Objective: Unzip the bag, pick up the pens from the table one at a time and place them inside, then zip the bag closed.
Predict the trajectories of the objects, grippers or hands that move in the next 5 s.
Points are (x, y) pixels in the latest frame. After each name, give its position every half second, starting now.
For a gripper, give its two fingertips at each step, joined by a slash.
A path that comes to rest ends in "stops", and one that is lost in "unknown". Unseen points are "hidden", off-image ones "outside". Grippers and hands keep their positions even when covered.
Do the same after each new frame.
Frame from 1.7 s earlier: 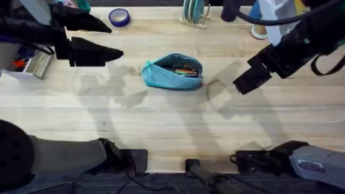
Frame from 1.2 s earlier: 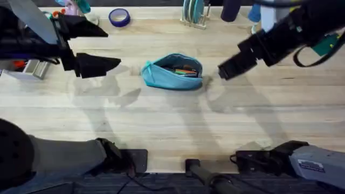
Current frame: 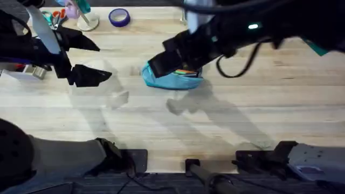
robot's right gripper: (160, 66)/(188, 54) (144, 57)/(175, 43) (134, 54)/(167, 40) (132, 53)/(167, 46) (135, 58)/(170, 51) (130, 63)/(162, 55) (135, 71)/(162, 60) (134, 71)/(159, 57) (134, 73)/(156, 58) (135, 72)/(154, 57) (143, 70)/(156, 58)

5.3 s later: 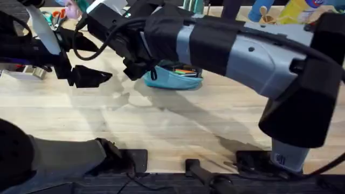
robot's left gripper: (101, 51)/(111, 72) (101, 51)/(111, 72) (101, 51)/(111, 72) (101, 51)/(111, 72) (101, 51)/(111, 72) (101, 51)/(111, 72) (101, 47)/(112, 68) (118, 48)/(125, 68) (131, 49)/(135, 69) (145, 54)/(146, 71) (148, 60)/(148, 68)
robot's right gripper: (143, 69)/(156, 58) (146, 64)/(151, 60) (149, 62)/(149, 62) (147, 57)/(148, 57) (147, 57)/(147, 57) (151, 64)/(151, 64) (154, 62)/(154, 62) stops

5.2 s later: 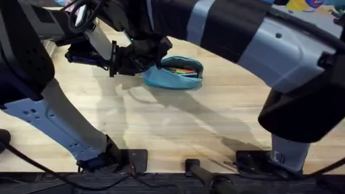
robot's right gripper: (154, 62)/(154, 62) (154, 62)/(154, 62) (162, 63)/(162, 63) (172, 67)/(172, 67) (184, 65)/(184, 65) (188, 67)/(188, 67) (196, 66)/(196, 66) (201, 64)/(201, 64) (212, 61)/(212, 61) (215, 68)/(215, 68) (218, 73)/(219, 73)

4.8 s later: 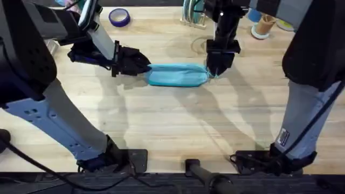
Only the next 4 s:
robot's left gripper: (150, 65)/(150, 65) (151, 65)/(151, 65) (150, 65)/(150, 65) (150, 65)/(150, 65) (150, 65)/(150, 65) (150, 65)/(150, 65) (149, 55)/(149, 76) (148, 57)/(147, 78) (131, 51)/(132, 77)
robot's right gripper: (217, 74)/(218, 74) (223, 72)/(223, 72) (241, 60)/(241, 60) (244, 50)/(244, 50) (246, 33)/(246, 33) (226, 31)/(266, 27) (227, 34)/(267, 29) (227, 34)/(267, 29) (226, 36)/(265, 30)

